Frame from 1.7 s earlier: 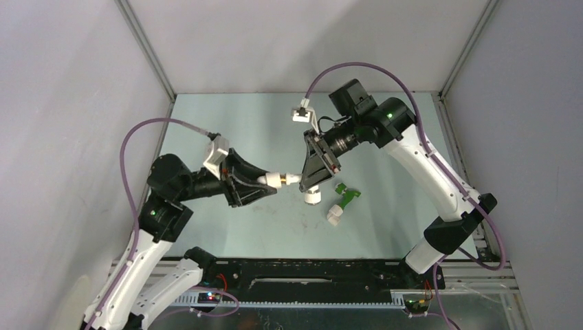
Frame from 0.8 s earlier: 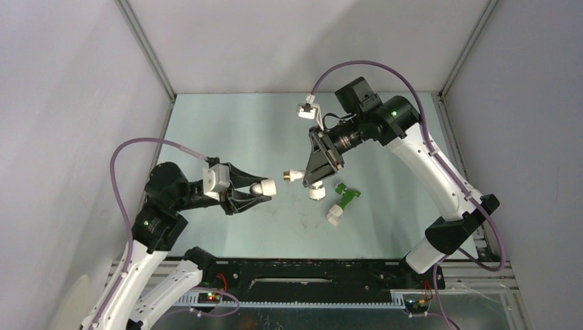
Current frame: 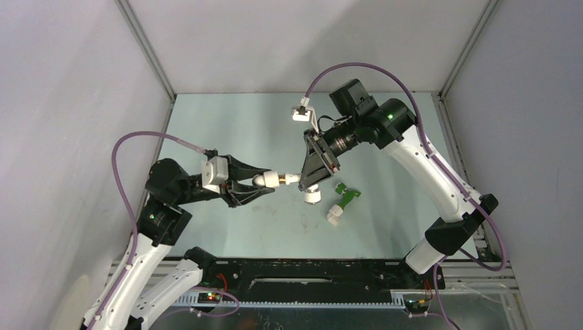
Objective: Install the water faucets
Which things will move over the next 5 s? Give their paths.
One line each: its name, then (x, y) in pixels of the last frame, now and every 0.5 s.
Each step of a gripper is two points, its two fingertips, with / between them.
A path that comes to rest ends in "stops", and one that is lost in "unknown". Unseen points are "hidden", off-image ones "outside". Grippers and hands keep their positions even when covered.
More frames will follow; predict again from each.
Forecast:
white faucet with brass thread: (305, 186) (306, 185) (307, 184) (307, 183) (308, 183) (309, 182) (310, 181) (310, 180) (311, 179) (311, 178) (310, 175)
white elbow pipe fitting: (266, 180) (267, 179) (268, 179) (269, 178) (270, 177) (271, 177) (272, 176) (273, 176) (274, 175) (274, 173) (273, 166)
robot's left gripper: (273, 175)/(275, 186) (275, 177)/(276, 189) (277, 179)/(278, 191) (277, 178)/(278, 190) (275, 165)/(277, 178) (275, 169)/(276, 181) (276, 174)/(277, 186) (278, 169)/(280, 181) (281, 169)/(282, 181) (281, 167)/(282, 180) (279, 159)/(280, 170)
robot's right gripper: (299, 187)/(299, 184) (300, 188)/(300, 186) (300, 187)/(300, 185) (300, 187)/(300, 184) (296, 185)/(296, 184) (297, 182)/(297, 181) (298, 180)/(298, 179) (300, 176)/(300, 176) (303, 175)/(302, 175) stops

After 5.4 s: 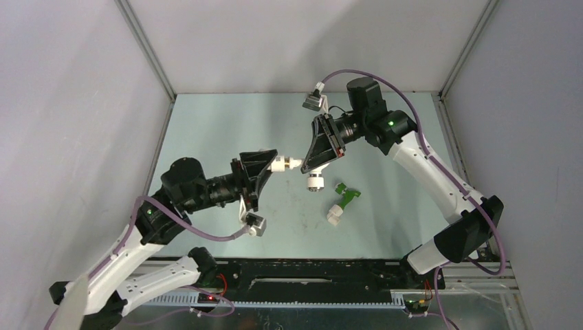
white faucet with brass thread: (309, 172) (308, 171) (308, 171) (307, 173) (306, 176) (306, 179) (305, 182) (304, 186) (304, 189) (303, 192) (302, 195)
white elbow pipe fitting: (272, 161) (272, 160) (270, 157) (261, 152) (259, 156) (259, 162) (259, 168) (260, 175) (260, 181) (260, 187) (260, 193)
robot's left gripper: (279, 155)/(279, 163) (281, 155)/(278, 160) (273, 148)/(273, 156) (252, 145)/(260, 156) (289, 153)/(295, 164) (295, 159)/(300, 170) (283, 157)/(289, 166) (271, 176)/(272, 186) (269, 195)/(268, 205) stops
robot's right gripper: (302, 170)/(301, 171) (302, 171)/(302, 172) (302, 169)/(301, 170) (302, 172)/(302, 172) (302, 186)/(303, 185) (307, 173)/(307, 172) (309, 167)/(310, 165) (314, 178)/(314, 173) (309, 190)/(308, 183) (299, 194)/(298, 187) (295, 200)/(295, 192)

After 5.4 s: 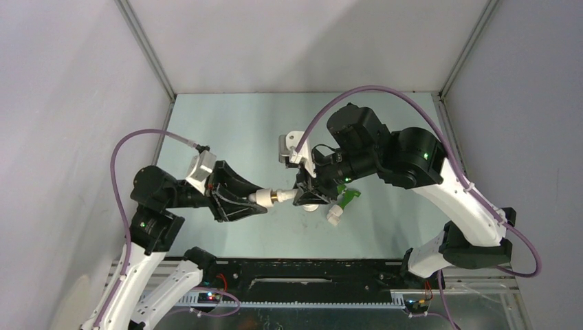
white faucet with brass thread: (302, 197) (301, 195) (301, 193) (301, 191) (300, 189) (300, 187) (300, 187) (302, 188) (311, 187) (311, 189) hidden
white elbow pipe fitting: (261, 198) (261, 194) (261, 190) (261, 187) (261, 183) (261, 179) (260, 179) (260, 182) (262, 186) (265, 187) (265, 189)
robot's left gripper: (269, 195)/(268, 206) (268, 195)/(267, 206) (269, 192)/(269, 202) (270, 187)/(269, 198) (270, 185)/(270, 195) (269, 178)/(270, 188) (266, 173)/(267, 185) (268, 177)/(268, 189) (268, 182)/(269, 195) (269, 182)/(270, 193) (271, 191)/(271, 202)
robot's right gripper: (293, 199)/(293, 192) (292, 201)/(291, 195) (292, 197)/(292, 191) (293, 194)/(292, 189) (293, 190)/(293, 187) (291, 188)/(291, 187) (288, 186)/(288, 185) (290, 190)/(289, 189) (298, 192)/(298, 187) (309, 189)/(309, 183) (305, 190)/(305, 182)

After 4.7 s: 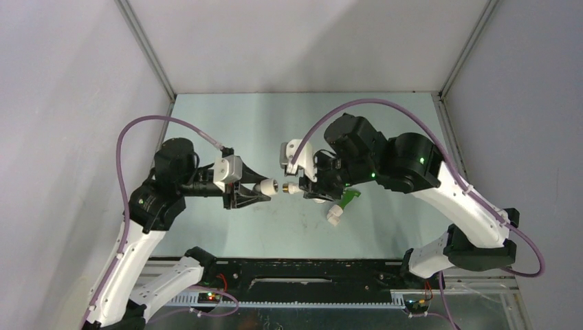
robot's left gripper: (271, 185)/(271, 196) (271, 191)/(271, 203) (272, 192)/(271, 203) (272, 194)/(272, 205) (275, 198)/(274, 209) (277, 198)/(276, 209) (278, 198)/(277, 209) (276, 195)/(276, 206) (275, 194)/(275, 205) (271, 186)/(272, 198) (270, 181)/(271, 193)
robot's right gripper: (305, 192)/(305, 185) (303, 192)/(303, 185) (298, 192)/(298, 185) (297, 194)/(297, 187) (300, 198)/(299, 191) (302, 200)/(302, 193) (303, 203)/(302, 196) (301, 203)/(301, 198) (300, 205)/(300, 201) (296, 199)/(296, 197) (293, 196)/(293, 195)

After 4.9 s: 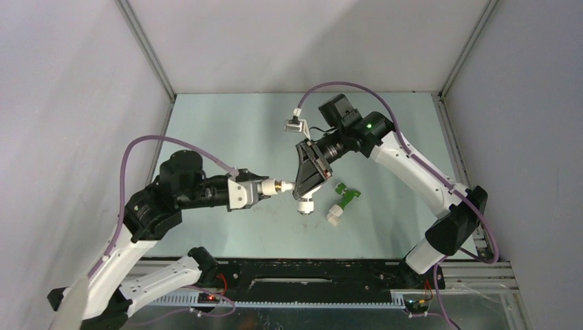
white elbow pipe fitting: (265, 187) (264, 180) (267, 164) (271, 146) (273, 147) (273, 153) (274, 159) (275, 165) (275, 170) (276, 176) (276, 182)
robot's left gripper: (270, 182)/(271, 194) (269, 172)/(270, 184) (266, 168)/(268, 179) (268, 146)/(276, 152) (286, 155)/(294, 156) (287, 164)/(296, 165) (273, 163)/(280, 165) (280, 193)/(280, 202) (281, 195)/(281, 205) (283, 198)/(283, 208) (284, 200)/(284, 209)
robot's right gripper: (294, 196)/(293, 195) (293, 193)/(292, 193) (295, 196)/(295, 195) (299, 200)/(299, 196) (299, 186)/(301, 183) (302, 178)/(304, 175) (316, 165)/(318, 162) (311, 179)/(311, 174) (305, 194)/(303, 188) stops

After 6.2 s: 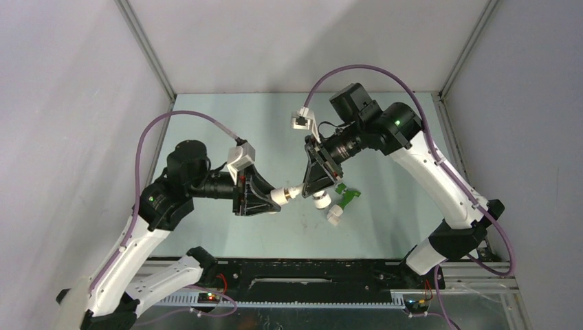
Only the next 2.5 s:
white faucet with brass thread: (312, 193) (312, 190) (309, 184) (309, 176) stops
white elbow pipe fitting: (278, 196) (277, 190) (274, 180) (274, 170) (276, 169) (279, 168)
robot's left gripper: (281, 197)/(282, 206) (280, 191)/(280, 201) (277, 176)/(280, 187) (278, 169)/(281, 179) (284, 172)/(287, 182) (279, 167)/(284, 175)
robot's right gripper: (302, 193)/(302, 189) (301, 188)/(301, 186) (300, 180)/(300, 179) (301, 172)/(300, 171) stops

